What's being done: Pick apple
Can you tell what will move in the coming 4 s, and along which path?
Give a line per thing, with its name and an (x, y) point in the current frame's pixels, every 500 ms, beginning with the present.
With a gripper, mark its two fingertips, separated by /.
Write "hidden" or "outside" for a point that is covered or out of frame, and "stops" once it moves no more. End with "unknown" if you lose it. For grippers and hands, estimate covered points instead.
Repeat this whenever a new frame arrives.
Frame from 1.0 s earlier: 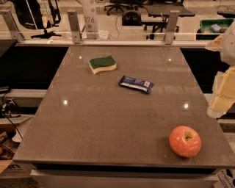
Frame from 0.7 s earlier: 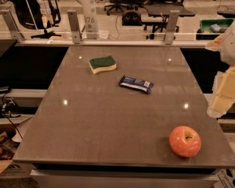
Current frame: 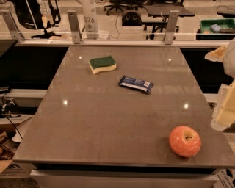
red apple: (185, 141) (185, 141) (185, 141) (185, 141) (185, 141) (184, 138) (182, 128) (179, 117) (178, 100)
robot gripper: (205, 57)/(214, 128) (196, 74)/(210, 147) (185, 90)/(204, 164) (181, 103)/(197, 163) (177, 116)/(189, 162) (174, 122)/(183, 157) (171, 112)/(179, 147) (169, 102)/(176, 136) (169, 84)/(174, 118)

